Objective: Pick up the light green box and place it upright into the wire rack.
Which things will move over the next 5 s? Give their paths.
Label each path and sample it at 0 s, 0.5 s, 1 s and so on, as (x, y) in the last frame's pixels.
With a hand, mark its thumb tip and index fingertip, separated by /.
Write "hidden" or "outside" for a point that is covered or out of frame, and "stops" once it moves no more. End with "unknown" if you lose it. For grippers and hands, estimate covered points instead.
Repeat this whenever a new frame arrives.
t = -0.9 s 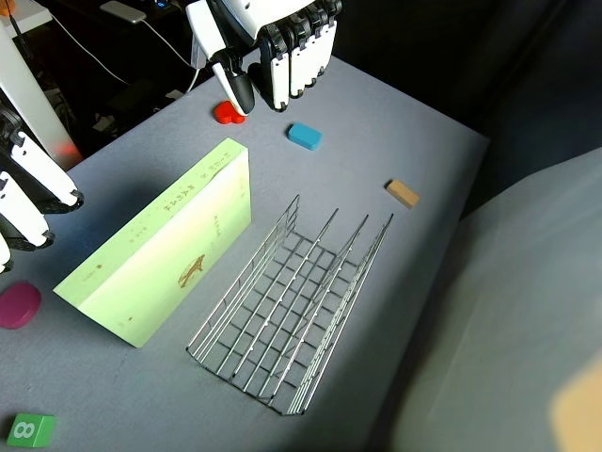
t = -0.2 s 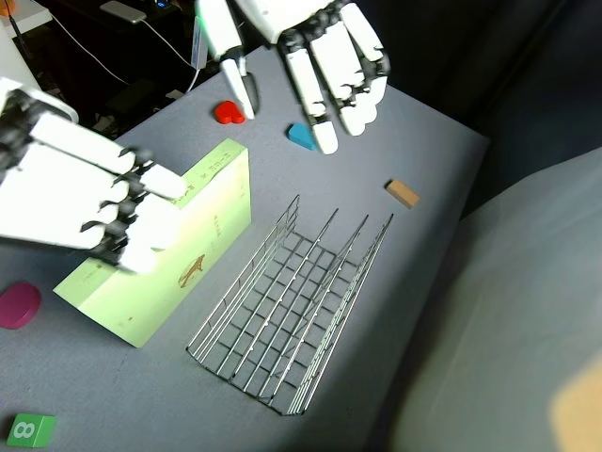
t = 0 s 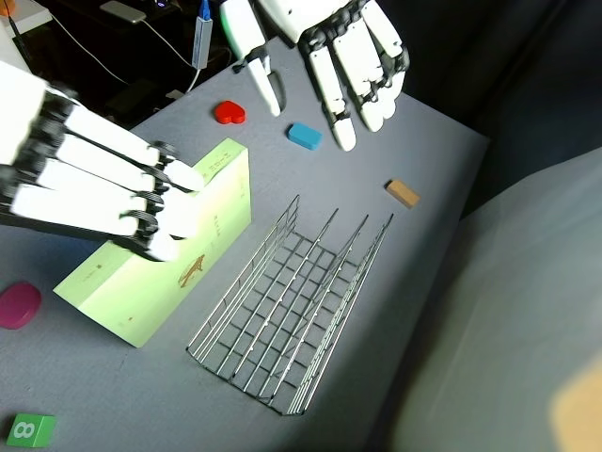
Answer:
light green box: (165, 241) (165, 241) (165, 241) (165, 241) (163, 243) (160, 246) (150, 241) (159, 216) (186, 197) (217, 206) (234, 222)
left robot hand: (118, 179)/(200, 184) (161, 179)/(251, 190) (177, 179)/(263, 191) (180, 183)/(265, 195) (179, 185)/(254, 202) (178, 187)/(241, 210) (168, 176)/(231, 203) (177, 114)/(262, 143) (201, 75)/(301, 99) (222, 109)/(316, 122) (237, 137)/(322, 152)
right robot hand: (277, 113)/(348, 148) (307, 101)/(378, 128) (320, 93)/(385, 121) (322, 91)/(386, 120) (318, 91)/(385, 120) (314, 91)/(385, 120) (313, 90)/(384, 120) (314, 89)/(382, 119) stops

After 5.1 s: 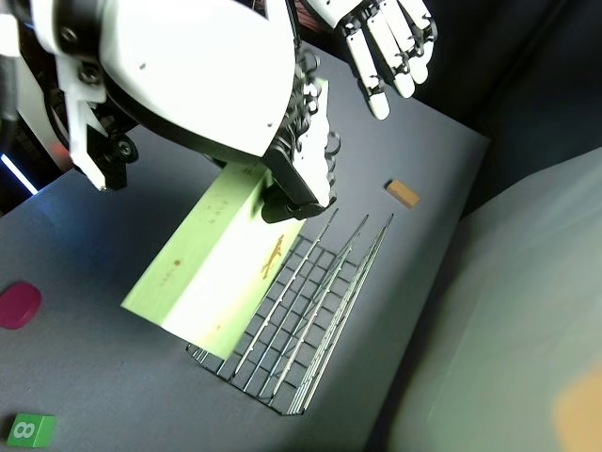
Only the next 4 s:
light green box: (236, 227) (246, 249) (252, 267) (255, 274) (256, 274) stops
left robot hand: (240, 141)/(322, 158) (252, 169)/(326, 190) (257, 196)/(324, 218) (259, 208)/(323, 229) (261, 209)/(325, 230) (250, 207)/(340, 224) (210, 202)/(317, 217) (139, 214)/(227, 222) (103, 199)/(171, 199)
right robot hand: (318, 86)/(382, 117) (319, 84)/(380, 117) (324, 81)/(379, 118) (315, 84)/(378, 119) (295, 89)/(377, 119) (290, 89)/(373, 119) (271, 91)/(358, 120) (250, 96)/(332, 121) (248, 101)/(294, 107)

